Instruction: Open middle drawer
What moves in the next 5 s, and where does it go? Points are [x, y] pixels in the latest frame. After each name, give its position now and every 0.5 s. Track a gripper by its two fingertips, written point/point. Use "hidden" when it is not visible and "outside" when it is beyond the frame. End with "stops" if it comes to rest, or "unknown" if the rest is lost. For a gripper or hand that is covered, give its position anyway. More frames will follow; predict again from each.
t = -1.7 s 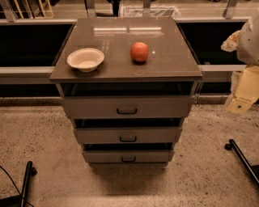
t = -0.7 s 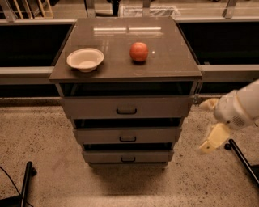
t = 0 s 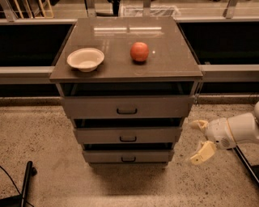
gripper: [189, 125]/[187, 163] [178, 123]/[175, 163] [166, 122]/[163, 164] [158, 122]/[155, 164] [160, 121]/[159, 162] [164, 121]/[167, 160] [170, 123]/[176, 160] [171, 124]/[177, 160] [169, 122]/[173, 157] [168, 122]/[169, 153] [167, 124]/[167, 147]

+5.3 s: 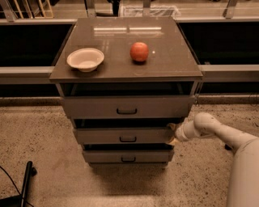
gray drawer with black handle: [127, 132] [127, 135] [127, 135] [127, 135] [127, 135] [127, 135] [127, 135] [127, 135] [127, 135] [127, 136] [127, 139]
gripper: [167, 125]/[166, 144] [166, 129]/[166, 144] [166, 131]/[166, 145] [166, 137]/[170, 162] [166, 135]/[172, 175] [163, 133]/[170, 173] [159, 131]/[163, 168] [156, 131]/[159, 161] [154, 130]/[155, 154] [152, 132]/[152, 150] [152, 137]/[153, 150]

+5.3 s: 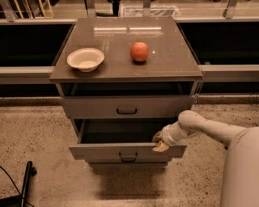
gripper: [153, 140]/[153, 150] [153, 134]/[154, 154] [155, 126]/[158, 161] [154, 133]/[157, 164] [153, 141]/[157, 167] [153, 145]/[158, 168] [153, 142]/[159, 163] [153, 139]/[157, 155] [153, 137]/[156, 147] [153, 137]/[155, 144] [153, 145]/[154, 151]

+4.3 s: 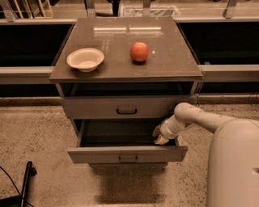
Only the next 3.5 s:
gray drawer with black handle: [127, 142] [127, 144] [127, 147] [127, 151] [127, 154] stops
gripper: [153, 135]/[155, 142] [153, 142]/[154, 149] [153, 150]/[154, 155] [154, 159]/[155, 163] [154, 168]/[156, 171] [155, 166]/[157, 169] [156, 159]/[159, 168] [157, 154]/[160, 167]

